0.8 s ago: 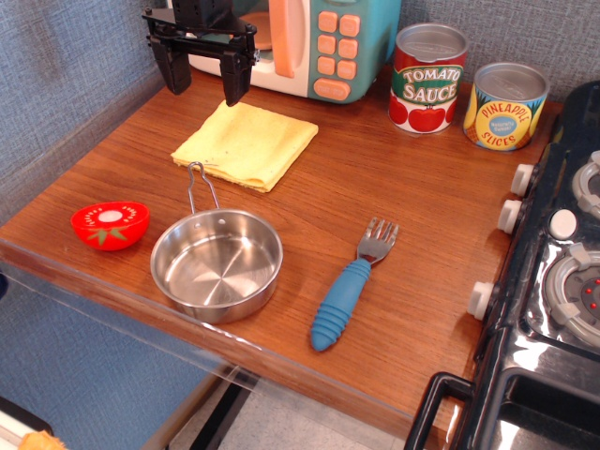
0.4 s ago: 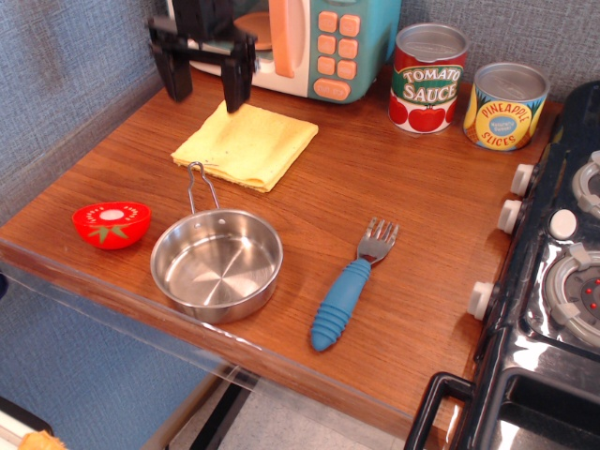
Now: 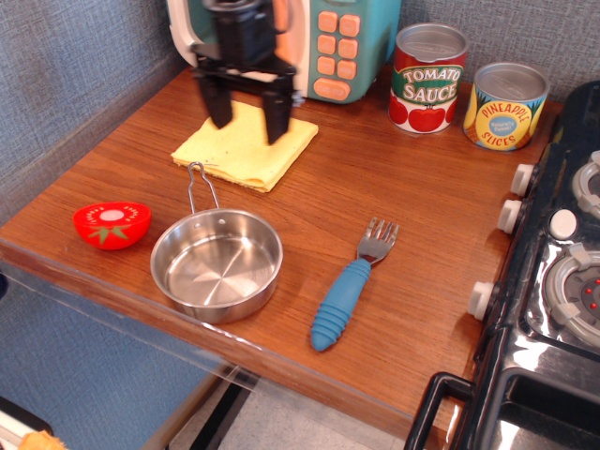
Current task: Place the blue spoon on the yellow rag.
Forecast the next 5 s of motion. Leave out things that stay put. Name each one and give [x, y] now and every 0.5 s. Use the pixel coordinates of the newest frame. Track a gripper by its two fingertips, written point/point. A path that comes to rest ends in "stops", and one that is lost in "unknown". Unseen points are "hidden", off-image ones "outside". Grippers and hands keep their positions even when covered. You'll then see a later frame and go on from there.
fork with blue handle: [352, 284] [352, 284] [352, 284] [352, 284] [359, 280] [374, 269] [389, 258] [371, 201] [330, 114] [286, 101] [259, 112]
black robot gripper: [221, 127]/[275, 142] [290, 181]/[343, 210] [312, 252]/[368, 293] [309, 266]/[367, 305] [318, 271]/[372, 305] [345, 263]/[389, 289] [372, 255]/[406, 272] [359, 203]/[387, 214] [319, 123]/[345, 129] [274, 105]/[301, 113] [247, 116]/[272, 126]

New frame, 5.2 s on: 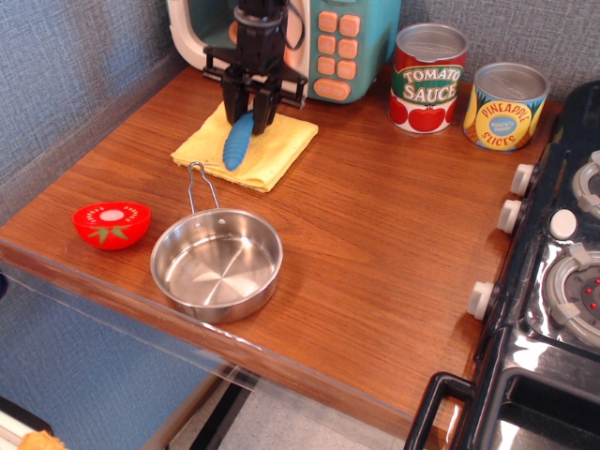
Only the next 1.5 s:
fork with blue handle: [246, 124] [242, 135] stops
black robot gripper: [234, 124]/[259, 132] [229, 125]/[262, 137] [236, 127]/[283, 146] [240, 134]/[288, 152]

